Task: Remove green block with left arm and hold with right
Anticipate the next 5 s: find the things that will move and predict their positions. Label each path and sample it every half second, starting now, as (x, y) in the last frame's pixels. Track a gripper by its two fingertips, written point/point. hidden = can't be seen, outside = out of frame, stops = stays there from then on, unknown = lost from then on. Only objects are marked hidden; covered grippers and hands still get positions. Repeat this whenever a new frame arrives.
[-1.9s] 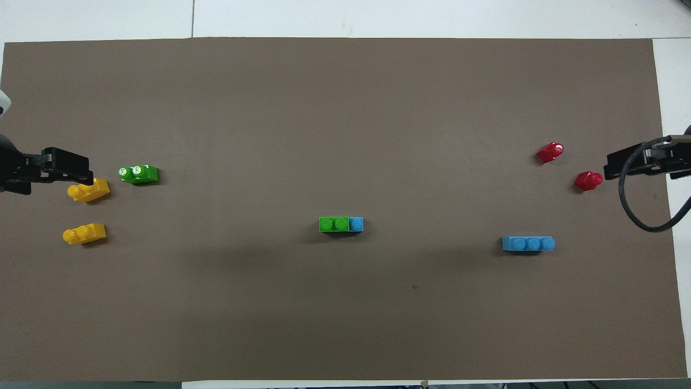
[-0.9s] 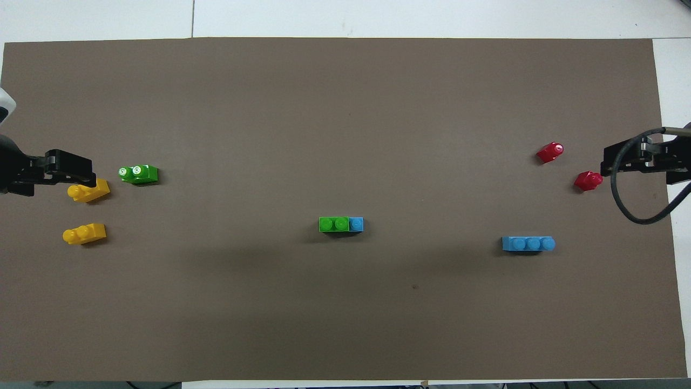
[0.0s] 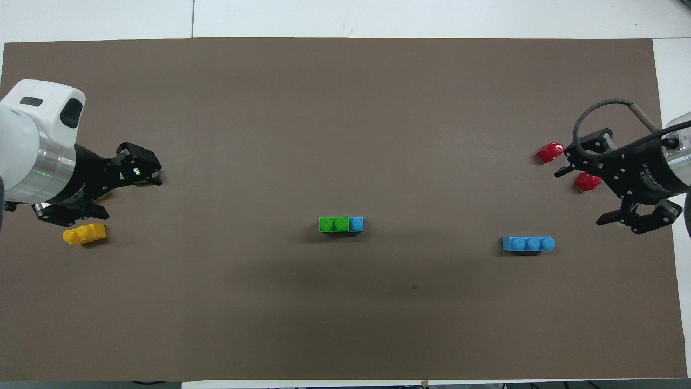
robot's left gripper: (152, 180)/(102, 211) (178, 184)/(148, 230) (213, 195)/(198, 249) (236, 187)/(234, 239) (280, 183)/(284, 230) (297, 186)/(304, 229) (306, 187)/(314, 229) (317, 193)/(326, 234) (321, 201)/(329, 241) (325, 204)/(334, 243) (326, 207)/(335, 245)
robot's right gripper: (596, 217)/(557, 174) (516, 215)/(496, 166) (449, 210)/(438, 164) (421, 217)/(414, 173) (396, 231)/(388, 189) (384, 236)/(379, 195) (372, 240)/(368, 199) (367, 243)/(363, 204) (368, 244)/(364, 206) (358, 244)/(356, 207) (356, 246)/(353, 208)

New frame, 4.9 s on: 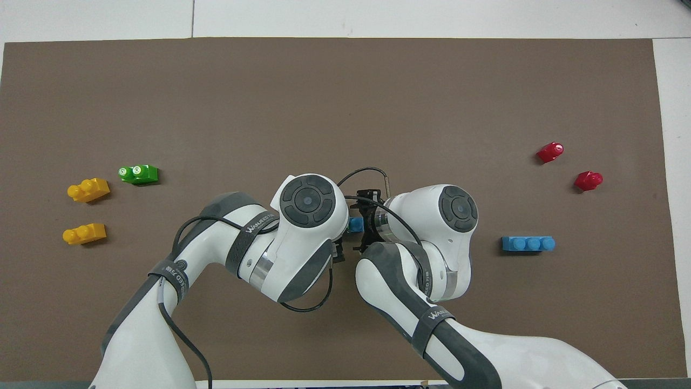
green block: hidden hidden hidden hidden hidden (302, 224) (240, 236) (177, 245) (133, 247) (114, 244) (122, 238)
long blue block: (341, 225) (341, 225) (341, 225) (341, 225) (341, 225) (341, 225) (348, 205) (426, 183) (494, 187) (519, 193) (521, 198)
robot's left gripper: (326, 207)/(335, 245) (330, 210)/(338, 248) (330, 210)/(338, 249) (331, 213)/(338, 245) (331, 216)/(335, 231) (310, 212)/(312, 228) (238, 223)/(233, 241) (182, 233)/(168, 247) (137, 238)/(120, 246) (123, 238)/(107, 240) (135, 234)/(119, 236)
robot's right gripper: (356, 246)/(353, 208) (355, 240)/(353, 213) (351, 230)/(351, 217) (351, 230)/(351, 216) (351, 231)/(350, 217) (351, 231)/(350, 217) (354, 214)/(353, 200) (446, 188)/(444, 173) (508, 191)/(505, 176) (527, 201)/(524, 187) (527, 203)/(524, 190)

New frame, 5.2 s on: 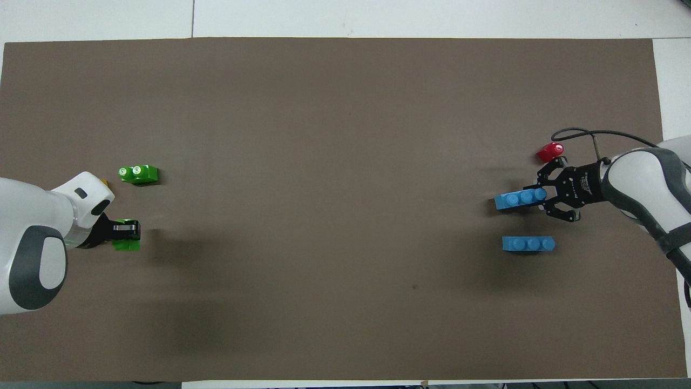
green block: (126, 236) (136, 242) stops
robot's left gripper: (139, 236)/(123, 237) (148, 243)/(133, 244) (150, 245)/(134, 246) (158, 242)/(119, 244) (153, 235)/(114, 237) (142, 230)/(101, 232) (113, 225)/(66, 228) (72, 219)/(16, 223) (56, 203)/outside (77, 188)/(18, 187) (85, 194)/(26, 193)
robot's right gripper: (527, 203)/(523, 190) (526, 202)/(523, 189) (525, 202)/(522, 189) (531, 204)/(524, 174) (552, 194)/(543, 152) (605, 177)/(577, 136) (652, 182)/(599, 166) (654, 174)/(597, 174) (652, 166)/(593, 168) (641, 161)/(580, 168) (661, 161)/(600, 165)

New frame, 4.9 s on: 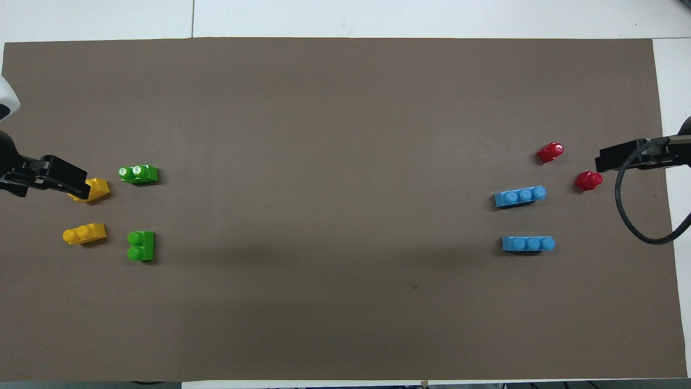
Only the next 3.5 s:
robot's left gripper: (82, 191)/(23, 190) (89, 187)/(32, 186) (88, 175)/(30, 173) (86, 163)/(24, 157) (98, 167)/(37, 161) (98, 178)/(38, 173) (109, 179)/(49, 173) (99, 177)/(38, 172)
robot's right gripper: (659, 160)/(598, 165) (662, 162)/(600, 166) (669, 165)/(608, 167) stops

